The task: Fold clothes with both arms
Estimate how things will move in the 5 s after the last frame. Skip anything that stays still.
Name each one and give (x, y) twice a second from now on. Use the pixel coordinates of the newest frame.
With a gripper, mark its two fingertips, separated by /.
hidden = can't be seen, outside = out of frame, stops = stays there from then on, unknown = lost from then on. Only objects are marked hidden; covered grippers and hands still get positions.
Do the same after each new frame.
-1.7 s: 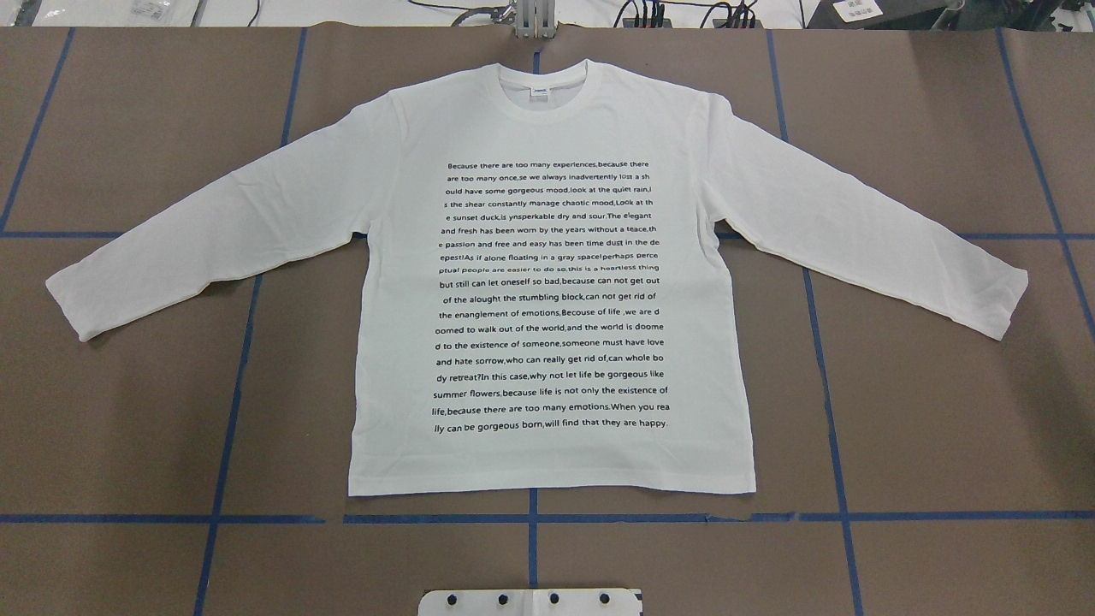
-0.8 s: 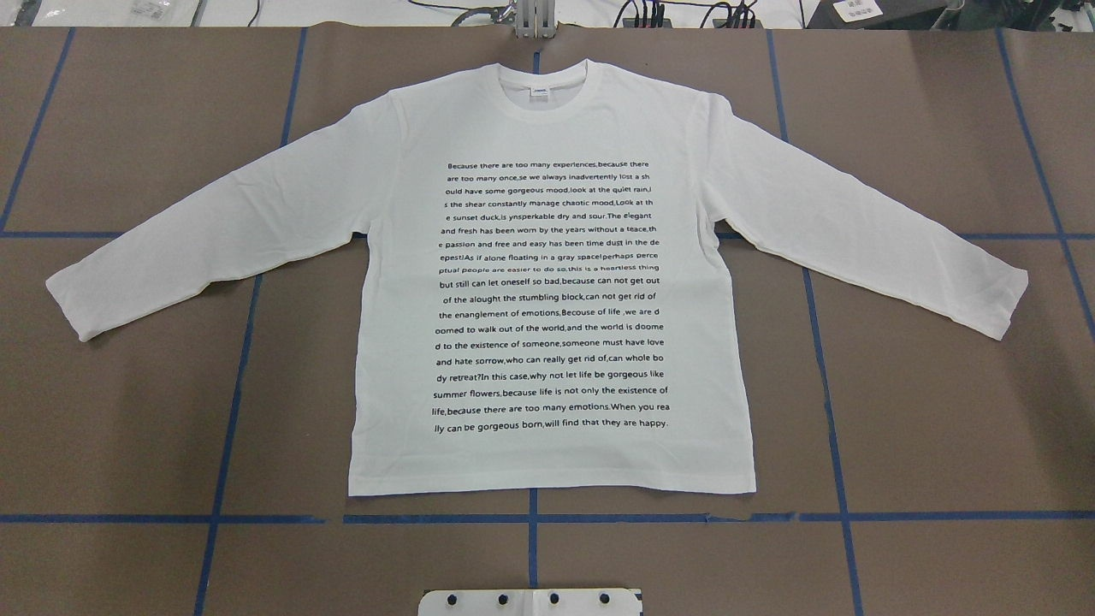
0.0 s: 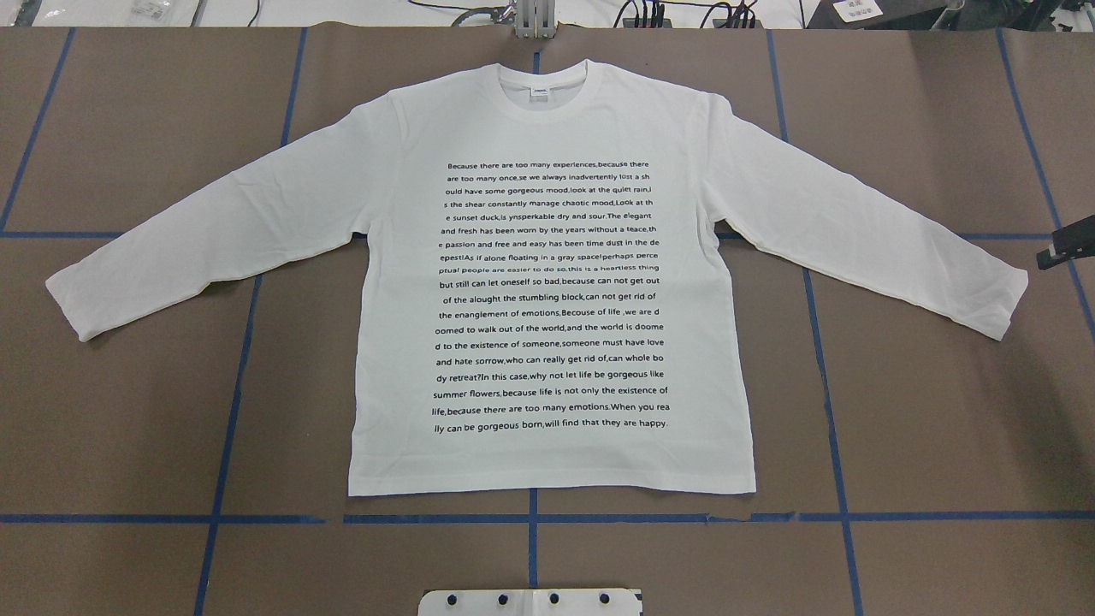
white long-sleeve shirt: (542, 270) (542, 270) (542, 270) (542, 270) (542, 270) (542, 270) (537, 270) (515, 273) (496, 277) stops
robot's right gripper: (1044, 264)/outside (1016, 288)/(1074, 305) (984, 292)/(1038, 315) (970, 303)/(1020, 327) (975, 310)/(1011, 328) (989, 319)/(991, 320) (946, 282)/(947, 282) (776, 180)/(777, 181) (527, 136)/(528, 137) (396, 182)/(397, 183) (381, 189)/(387, 192)

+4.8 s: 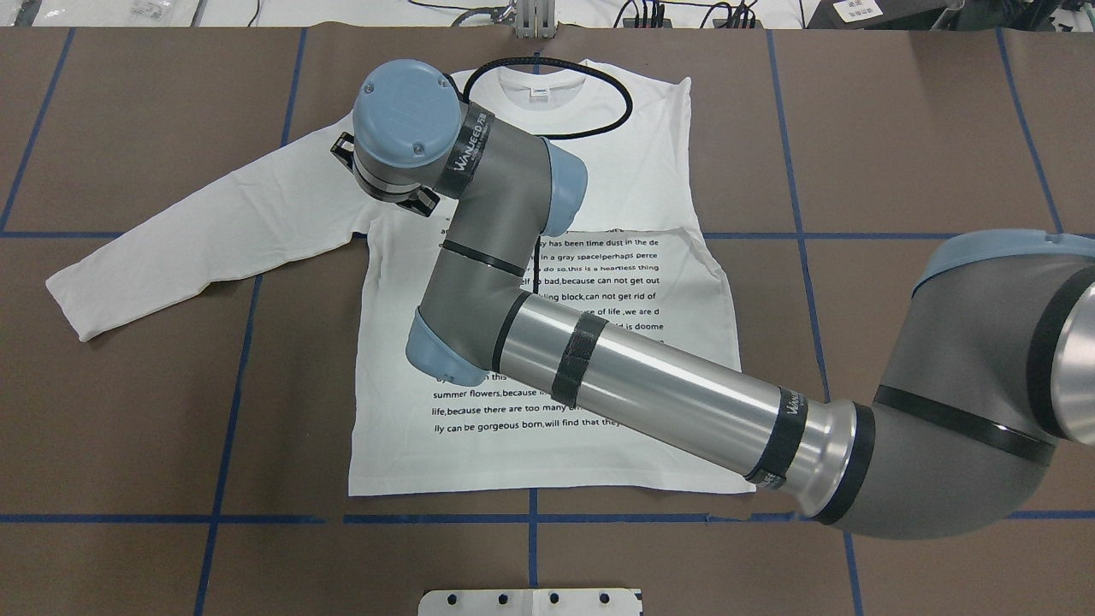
white long-sleeve shirt: (493, 279) (493, 279) (493, 279) (493, 279) (493, 279) (493, 279) (493, 279) (495, 279) (505, 277) (531, 281) (546, 287)
robot's left gripper: outside outside outside/(52, 205) (42, 240)/(91, 246) (41, 257)/(86, 262) (41, 274)/(83, 279) (47, 284)/(71, 287) (74, 273)/(75, 273) (141, 239)/(142, 239) (357, 206)/(358, 205) (562, 136)/(563, 136)
robot's right gripper: (384, 190)/(385, 190) (372, 179)/(401, 198) (368, 142)/(426, 185) (516, 91)/(568, 140) (593, 88)/(642, 138) (601, 88)/(649, 138) (599, 85)/(647, 137) (602, 86)/(649, 137) (653, 97)/(701, 143) (746, 117)/(798, 150) (847, 136)/(900, 163)

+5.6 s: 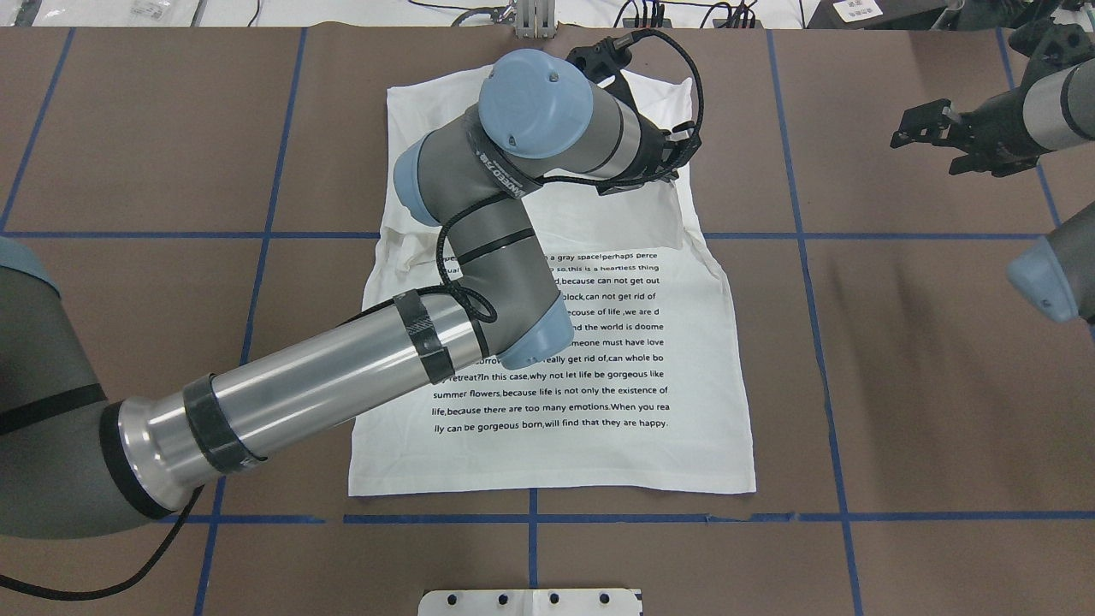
robot's left gripper: (671, 173)/(673, 172) (693, 175)/(694, 175) (703, 186)/(729, 172) (683, 212)/(736, 184) (557, 241)/(610, 220) (496, 257)/(543, 240) (483, 259)/(530, 242) (478, 261)/(524, 244) (472, 263)/(518, 245) stops
robot's right gripper: (895, 141)/(950, 166) (897, 143)/(952, 168) (895, 147)/(949, 172) (872, 215)/(925, 245) (809, 309)/(859, 348) (743, 386)/(790, 426) (716, 432)/(762, 473) (723, 460)/(769, 499) (728, 470)/(770, 504) (735, 480)/(760, 500) (747, 492)/(747, 493)

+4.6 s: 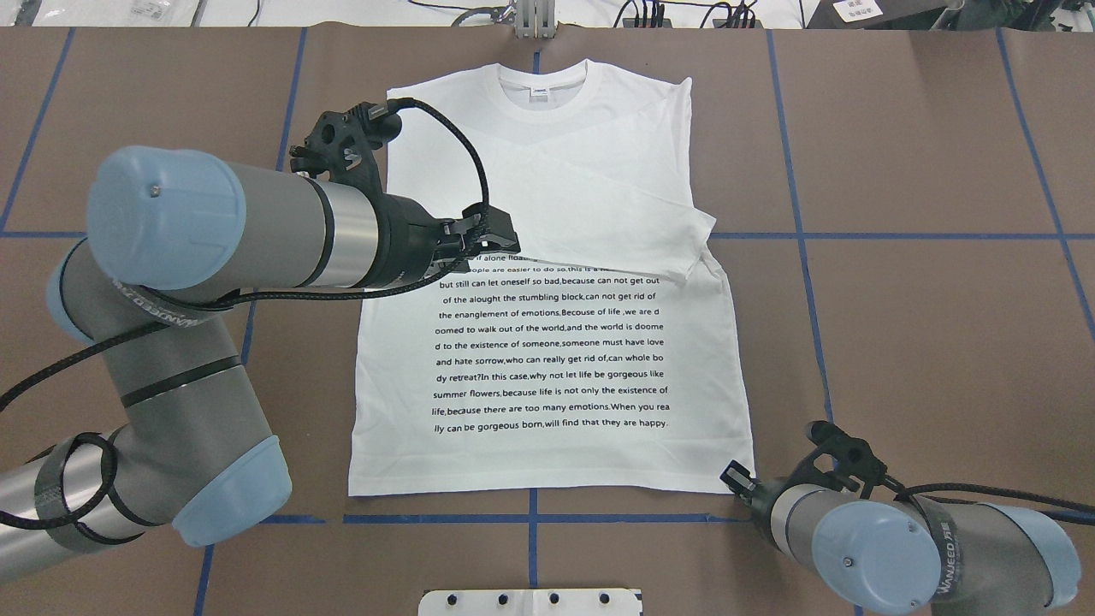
white long-sleeve shirt: (547, 289) (549, 289) (550, 290) (551, 291) (551, 291) (551, 291) (551, 291) (549, 311) (546, 336) (545, 349) (547, 336)
robot's left gripper: (469, 261)/(516, 243) (460, 268)/(506, 249) (370, 365)/(411, 349) (332, 440)/(375, 424) (340, 482)/(378, 467) (347, 497)/(377, 484) (359, 495)/(364, 493) (368, 499)/(368, 498) (355, 567)/(355, 567) (356, 585)/(356, 584) (356, 462)/(356, 462)
robot's right gripper: (740, 486)/(754, 497) (747, 492)/(748, 492) (761, 492)/(761, 492) (768, 493)/(768, 494) (767, 494)/(767, 494) (766, 494)/(766, 494) (766, 494)/(766, 494) (760, 509)/(761, 509) (748, 563)/(748, 563) (763, 586)/(763, 586) (772, 462)/(772, 462)

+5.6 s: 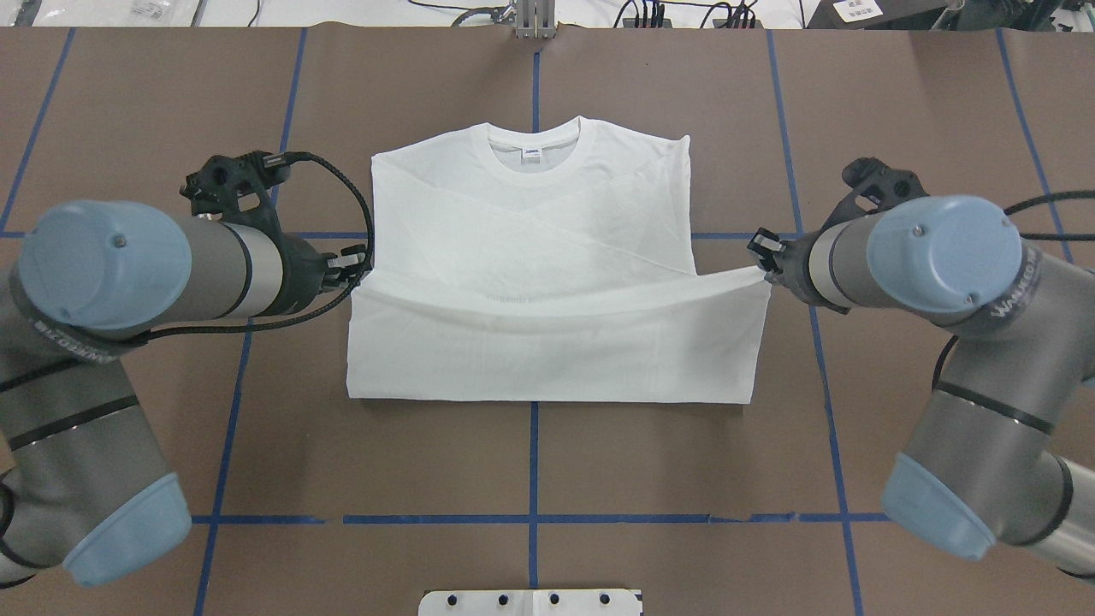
white long-sleeve shirt: (547, 274) (548, 256) (539, 250) (535, 244) (532, 239) stops
robot's left gripper: (355, 277)/(355, 277) (359, 199)/(359, 199) (378, 181)/(378, 181) (364, 154)/(364, 153) (352, 154)/(352, 154) (347, 161)/(349, 160) (325, 172)/(346, 166) (316, 176)/(351, 165) stops
robot's right gripper: (771, 272)/(771, 272) (748, 187)/(748, 187) (710, 163)/(710, 163) (703, 144)/(703, 144) (697, 138)/(698, 138) (688, 134)/(693, 137) (678, 124)/(708, 143) (693, 213)/(727, 243) (693, 289)/(727, 326) (694, 297)/(725, 332) (705, 309)/(710, 315)

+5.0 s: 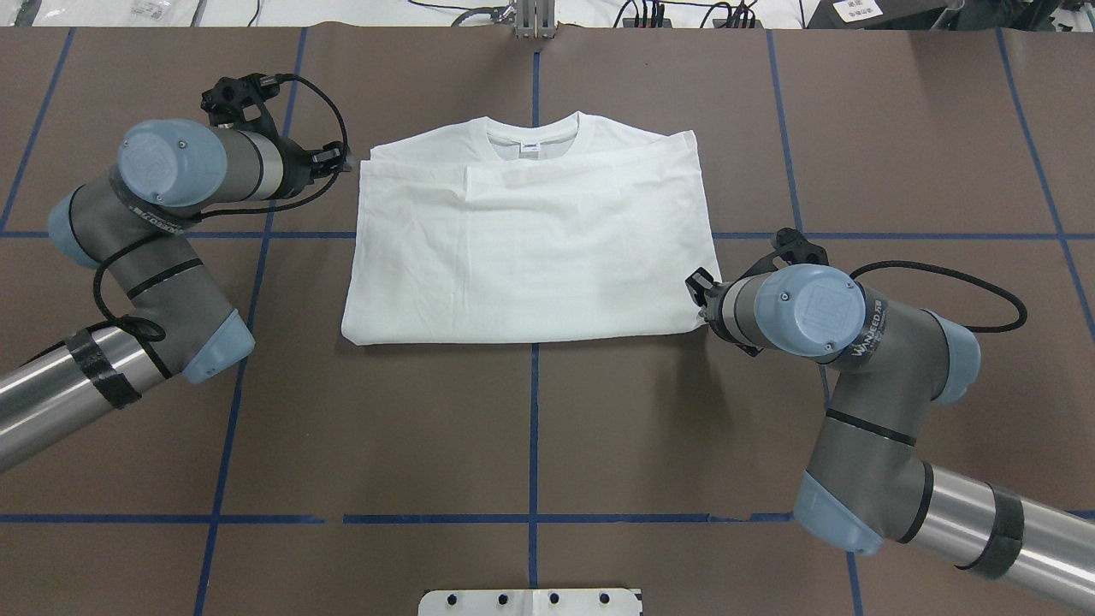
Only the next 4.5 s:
white long-sleeve shirt: (530, 236) (544, 247) (632, 390) (645, 425) (650, 438) (650, 438) (651, 438) (643, 430) (603, 394) (545, 329)
robot's left gripper: (315, 176)/(350, 164) (328, 171)/(363, 158) (365, 227)/(411, 198) (407, 332)/(465, 292) (428, 419)/(483, 378) (421, 434)/(468, 401) (421, 438)/(456, 414) (435, 412)/(435, 412) (404, 295)/(404, 295) (424, 160)/(425, 159)
robot's right gripper: (706, 310)/(710, 314) (722, 381)/(724, 382) (744, 572)/(746, 574) outside (687, 432)/(751, 490) (690, 276)/(745, 333) (689, 251)/(742, 307) (688, 250)/(740, 306) (689, 251)/(740, 307) (681, 254)/(733, 310)

